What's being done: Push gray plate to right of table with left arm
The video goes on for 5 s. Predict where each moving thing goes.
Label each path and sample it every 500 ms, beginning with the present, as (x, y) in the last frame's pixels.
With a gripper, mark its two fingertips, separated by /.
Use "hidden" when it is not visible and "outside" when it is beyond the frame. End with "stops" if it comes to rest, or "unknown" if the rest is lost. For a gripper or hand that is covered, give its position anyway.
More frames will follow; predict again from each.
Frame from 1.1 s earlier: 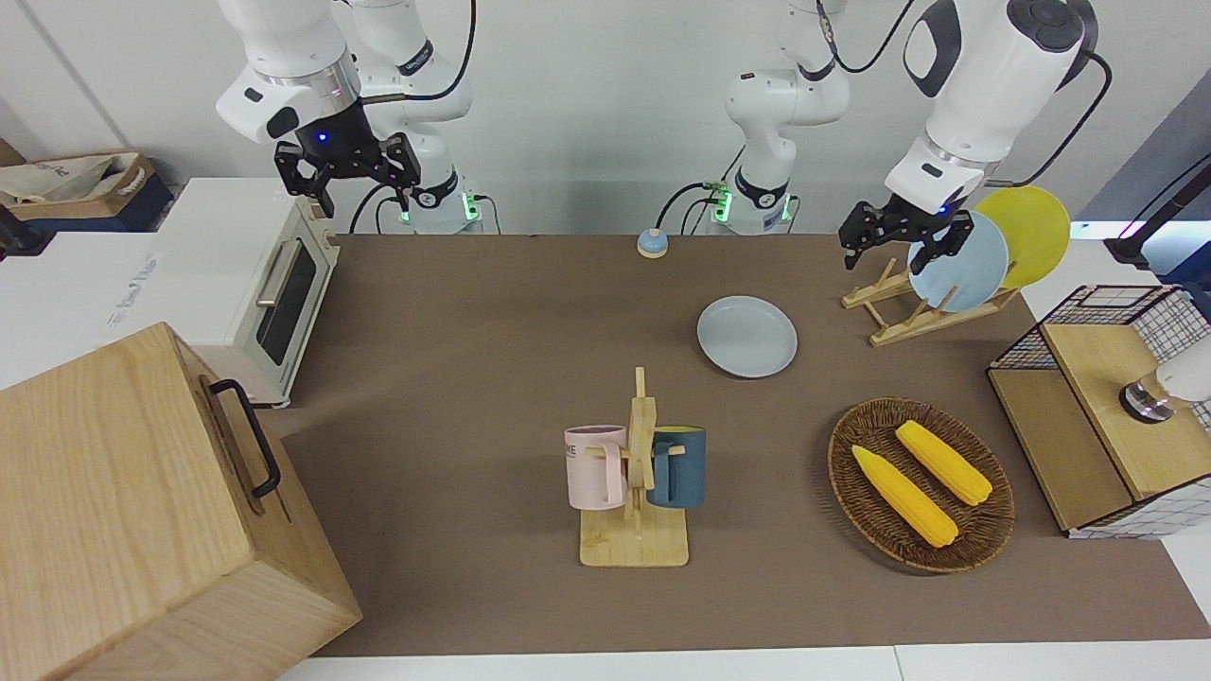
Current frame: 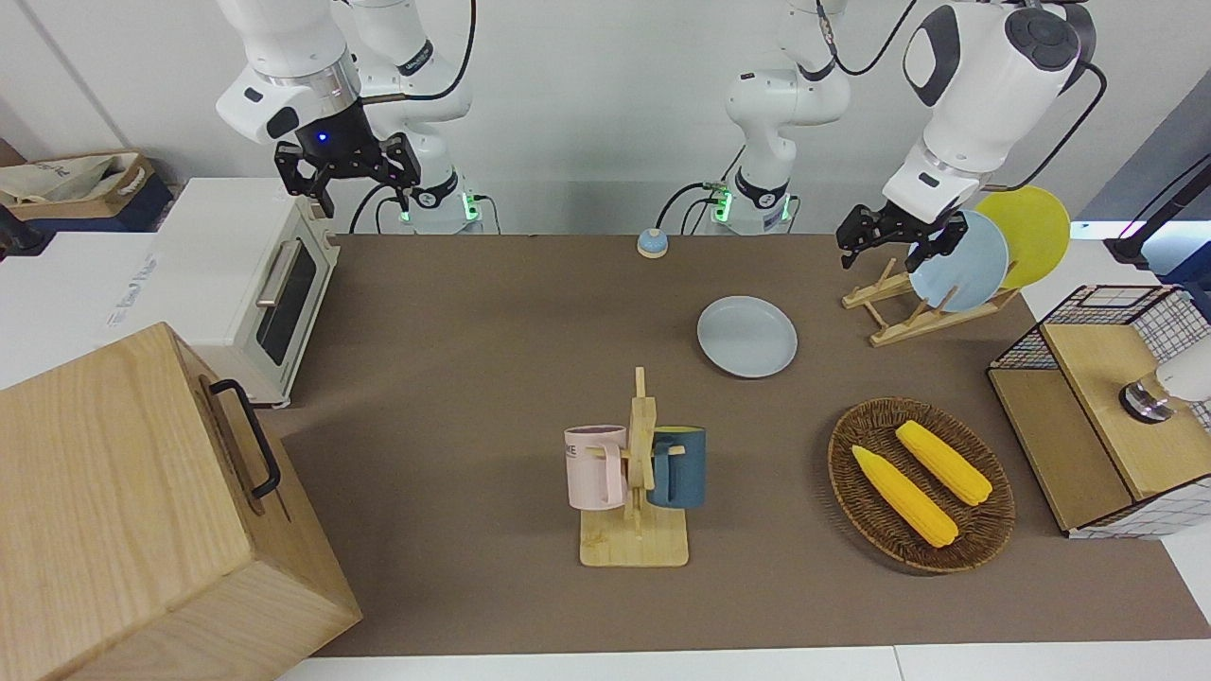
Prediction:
gray plate: (747, 337) (747, 337) (747, 337) (747, 337) (745, 337) (742, 337) (738, 336) (727, 335) (668, 338) (598, 337) (540, 337)
right gripper: (846, 267)/(912, 272) (830, 281)/(889, 285) (806, 295)/(861, 299) (781, 316)/(831, 316) (775, 324)/(812, 323) (774, 330)/(795, 328) (773, 335)/(782, 331) (766, 335)/(774, 331) (710, 336)/(717, 332) (639, 331)/(647, 327) (583, 331)/(589, 327)

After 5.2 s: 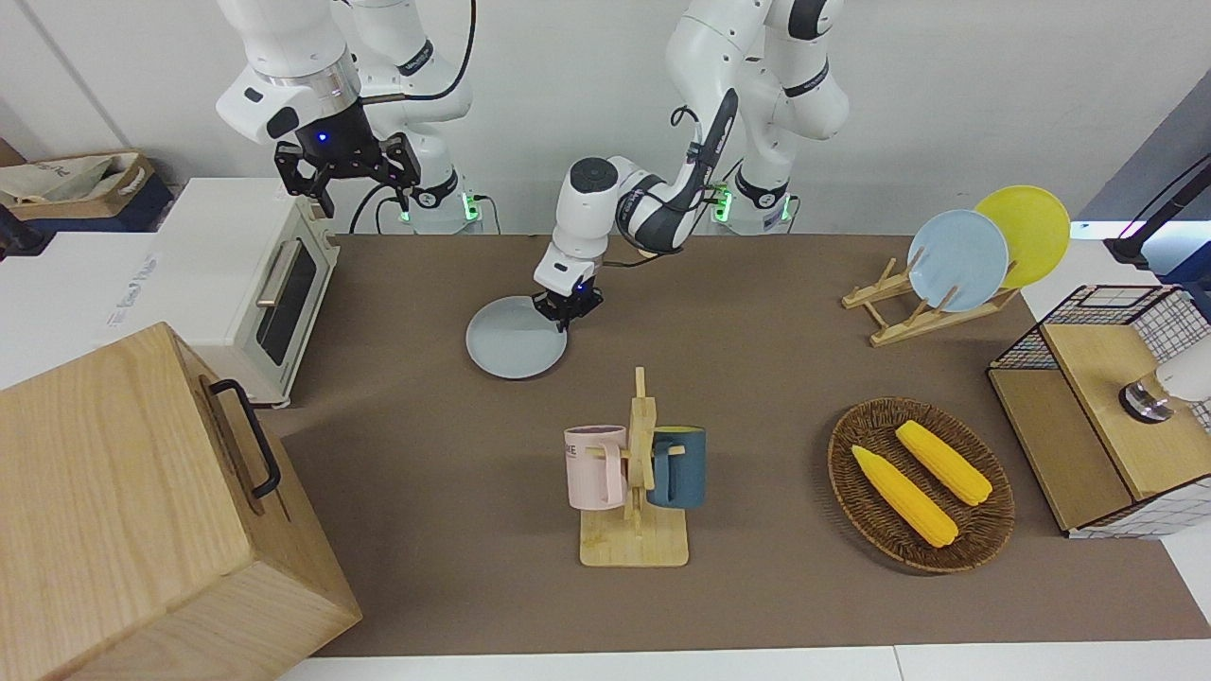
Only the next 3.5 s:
gray plate: (517, 337) (480, 337) (464, 335) stops
right gripper: (560, 331)/(566, 327) (523, 331)/(530, 327) (505, 331)/(530, 327) (553, 331)/(588, 327) (646, 318)/(689, 317) (747, 301)/(799, 302) (825, 283)/(887, 285) (848, 269)/(914, 272)

